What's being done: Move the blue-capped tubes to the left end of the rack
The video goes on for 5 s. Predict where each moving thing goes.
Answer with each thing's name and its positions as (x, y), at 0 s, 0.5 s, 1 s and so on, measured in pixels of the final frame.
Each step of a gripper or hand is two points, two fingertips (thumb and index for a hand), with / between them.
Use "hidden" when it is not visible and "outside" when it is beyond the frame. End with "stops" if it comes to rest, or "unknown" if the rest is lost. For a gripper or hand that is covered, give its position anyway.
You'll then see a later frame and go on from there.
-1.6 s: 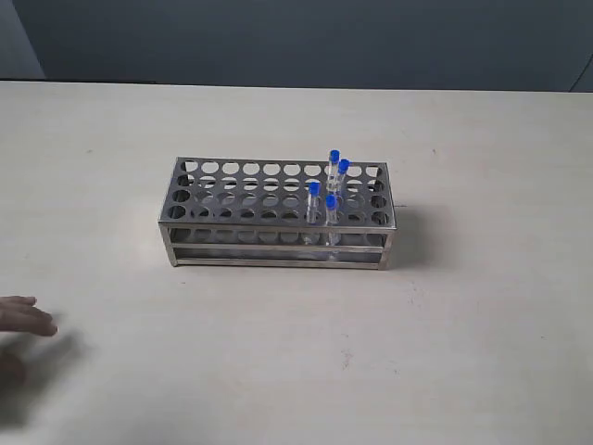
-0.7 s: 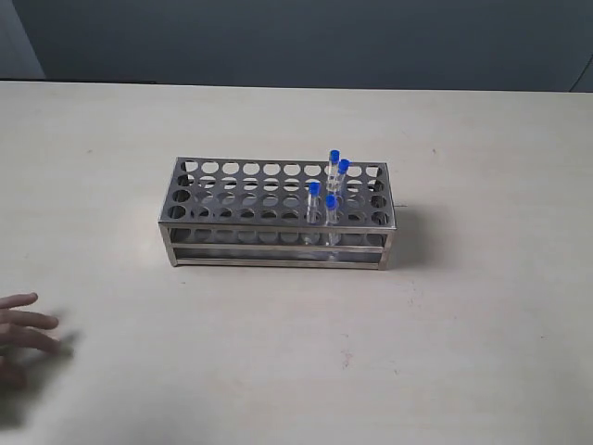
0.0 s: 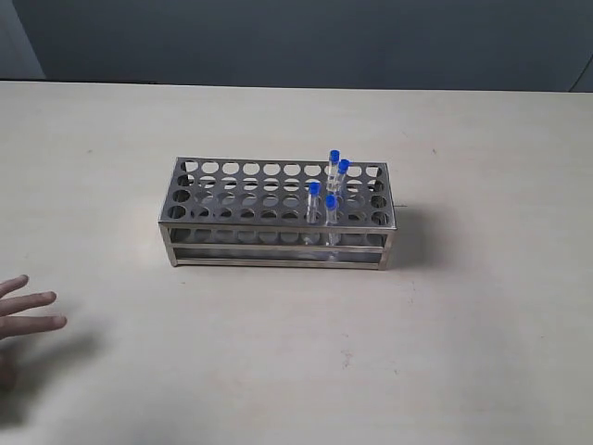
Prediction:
blue-capped clear tube: (338, 188) (338, 188) (338, 188) (338, 188) (338, 188) (338, 188) (339, 168) (329, 135) (256, 119) (192, 134) (190, 159)
human hand: (10, 382)/(64, 322) (13, 381)/(65, 323) (15, 381)/(65, 325) (17, 380)/(66, 326) (17, 380)/(66, 327) (8, 380)/(47, 347) (2, 388)/(36, 361) (1, 400)/(38, 362) stops
robot's right gripper: outside (433, 75)/(438, 74) (354, 140)/(387, 130) (337, 149)/(366, 137) (328, 154)/(356, 143) (333, 163)/(341, 159) (333, 145)/(341, 141) (335, 103)/(345, 98) (224, 82)/(234, 74) (175, 96)/(185, 88) (170, 119)/(179, 112)

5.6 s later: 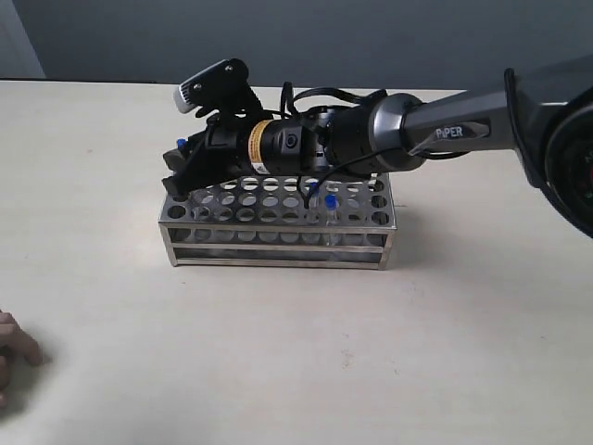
blue-capped clear tube: (332, 180) (332, 180) (332, 180) (332, 180) (332, 159) (280, 93) (201, 134) (186, 159) (189, 174) (192, 191) (193, 193)
human hand: (2, 400)/(39, 361) (1, 386)/(49, 335) (0, 384)/(57, 330) (1, 393)/(58, 347) (1, 396)/(59, 353) stops
robot's right gripper: (165, 156)/(191, 139) (226, 49)/(259, 31) (321, 107)/(351, 95) (316, 148)/(344, 136) (326, 142)/(335, 139) (287, 39)/(298, 33) (156, 91)/(166, 83) (163, 119)/(172, 111) (157, 132)/(166, 124) (167, 168)/(191, 150) (294, 119)/(323, 103)

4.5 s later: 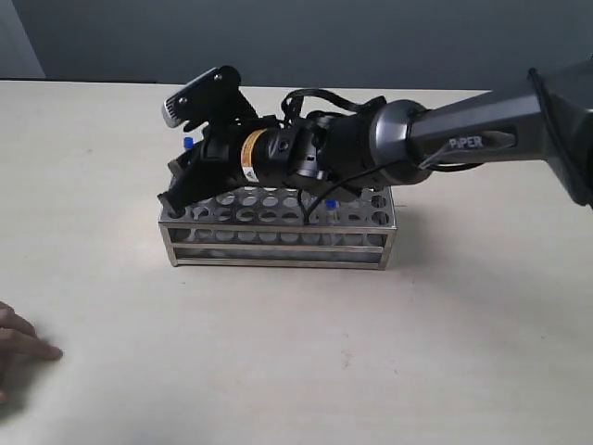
blue-capped clear tube: (332, 226) (332, 226) (332, 226) (333, 222) (328, 178) (279, 91) (183, 160) (183, 178) (183, 197) (183, 210) (183, 210)
robot's right gripper: (170, 165)/(195, 146) (299, 130)/(328, 113) (310, 209)/(345, 184) (324, 204)/(336, 197) (331, 165)/(342, 158) (231, 66)/(244, 58) (162, 135)/(173, 126) (166, 155)/(176, 147) (163, 174)/(173, 165) (166, 171)/(194, 150) (302, 167)/(330, 150)

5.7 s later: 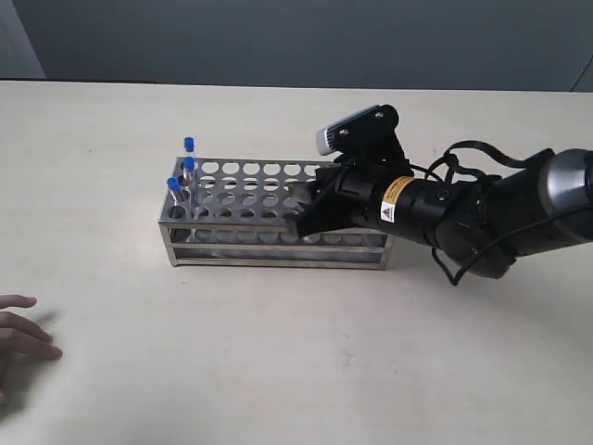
blue-capped clear tube: (311, 213) (275, 165) (238, 116) hidden (177, 216) (181, 224) stops
robot's right gripper: (291, 185)/(319, 170) (300, 171)/(309, 166) (216, 80)/(226, 72) (138, 152)/(147, 143) (145, 181)/(154, 172) (155, 140)/(165, 132) outside outside outside outside outside

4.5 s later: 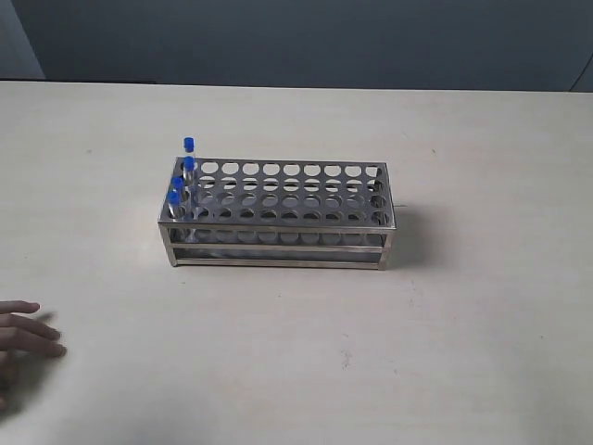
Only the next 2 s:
human hand: (2, 402)/(63, 350) (2, 402)/(63, 350) (2, 402)/(63, 350) (2, 400)/(62, 335) (2, 401)/(65, 329)

